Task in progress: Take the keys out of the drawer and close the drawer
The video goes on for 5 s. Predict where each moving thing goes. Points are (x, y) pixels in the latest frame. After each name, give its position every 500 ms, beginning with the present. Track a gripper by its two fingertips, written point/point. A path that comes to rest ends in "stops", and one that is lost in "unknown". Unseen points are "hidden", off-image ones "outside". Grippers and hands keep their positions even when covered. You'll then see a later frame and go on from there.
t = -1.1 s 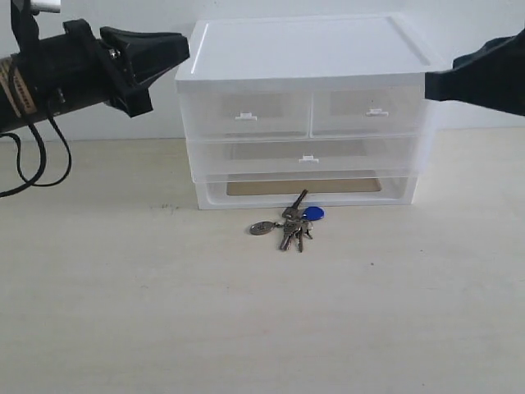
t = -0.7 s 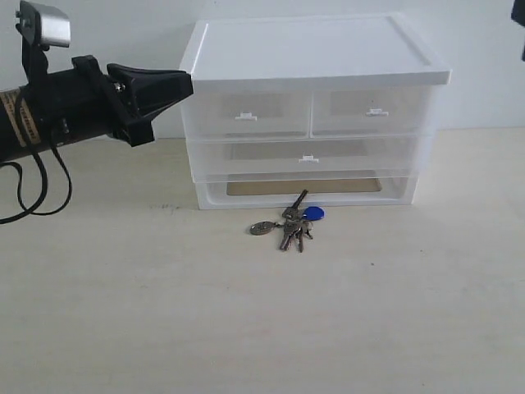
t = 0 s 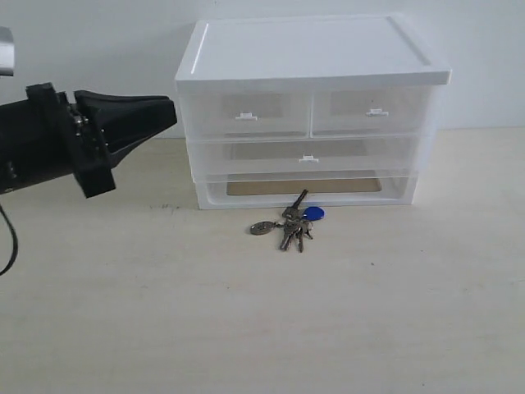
robot's left gripper: (172, 106)/(173, 107) (42, 75)/(44, 77) outside outside outside outside outside outside outside outside outside

